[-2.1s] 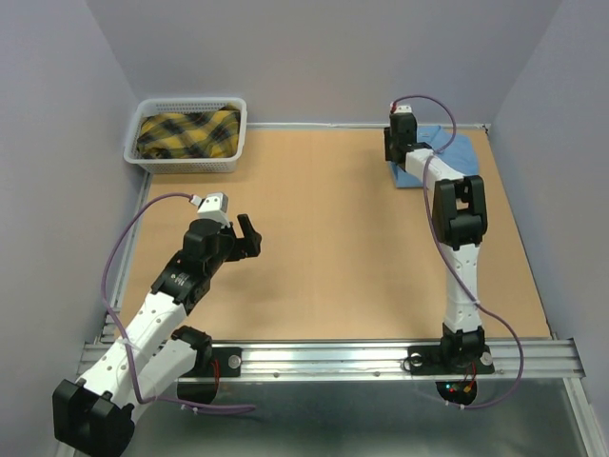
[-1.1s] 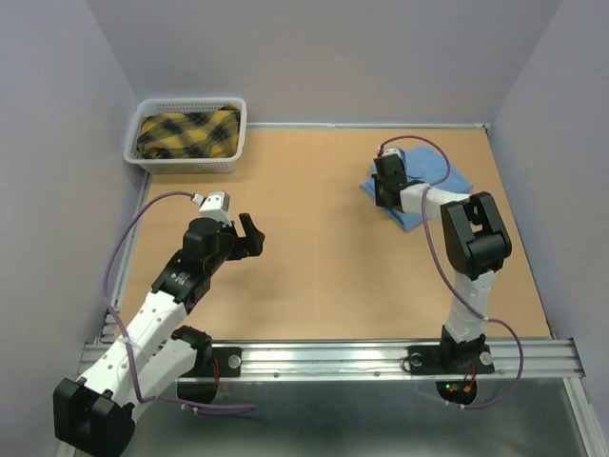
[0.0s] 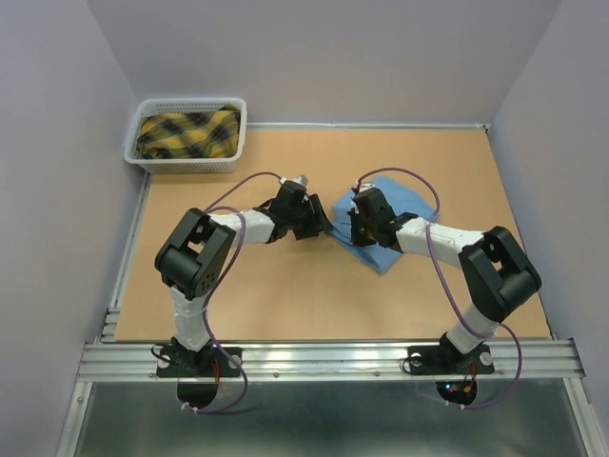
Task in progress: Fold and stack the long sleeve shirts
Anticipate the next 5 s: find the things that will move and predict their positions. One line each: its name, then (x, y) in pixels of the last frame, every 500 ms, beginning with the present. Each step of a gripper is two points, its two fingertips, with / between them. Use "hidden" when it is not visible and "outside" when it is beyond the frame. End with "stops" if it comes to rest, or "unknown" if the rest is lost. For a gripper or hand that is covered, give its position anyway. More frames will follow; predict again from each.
robot's right gripper: (354, 238)/(354, 238) (353, 238)/(353, 238) (353, 238)/(353, 238) (341, 227)/(350, 224) (339, 232)/(349, 228) (341, 230)/(345, 228) (342, 228)/(342, 228) (339, 227)/(339, 227) (338, 235)/(338, 235) (334, 233)/(334, 233) (331, 238)/(336, 236)

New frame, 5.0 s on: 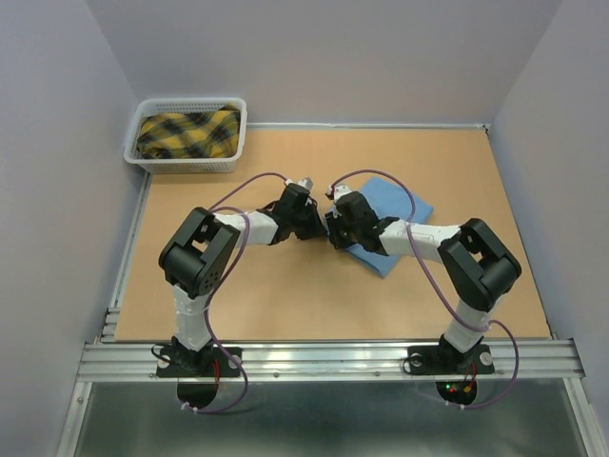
robot's left gripper: (327, 233)/(327, 233) (315, 222)/(326, 219) (351, 221)/(352, 221) (348, 238)/(348, 238) (343, 238)/(343, 238) (342, 238)/(342, 238) (342, 239)/(342, 239) (342, 239)/(342, 239) (327, 212)/(344, 210) (267, 198)/(291, 193) (239, 212)/(264, 206)
robot's right gripper: (331, 238)/(336, 236) (329, 220)/(345, 214) (378, 217)/(392, 220) (362, 245)/(369, 249) (377, 263)/(381, 268) (391, 236)/(394, 241) (399, 195)/(401, 200) (425, 191)/(428, 200) (419, 208)/(426, 226) (402, 236)/(406, 252) (402, 240)/(402, 240)

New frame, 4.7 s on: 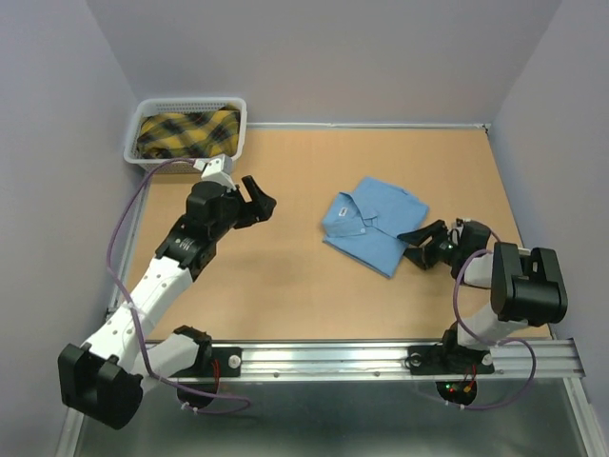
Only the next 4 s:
folded light blue shirt: (376, 226) (383, 215) (420, 186) (433, 166) (439, 159) stops
robot's left gripper: (250, 207)/(274, 201) (237, 214)/(262, 208) (231, 220)/(256, 215) (222, 224)/(248, 217) (218, 226)/(244, 219) (208, 227)/(236, 219) (148, 231)/(179, 220) (76, 274)/(111, 257) (67, 281)/(100, 262)
robot's right gripper: (399, 235)/(402, 249) (407, 233)/(407, 233) (432, 208)/(432, 208) (443, 179)/(443, 179) (444, 166)/(433, 184) (445, 178)/(445, 205) (496, 158)/(525, 181) (516, 211)/(556, 227) (510, 221)/(551, 236)

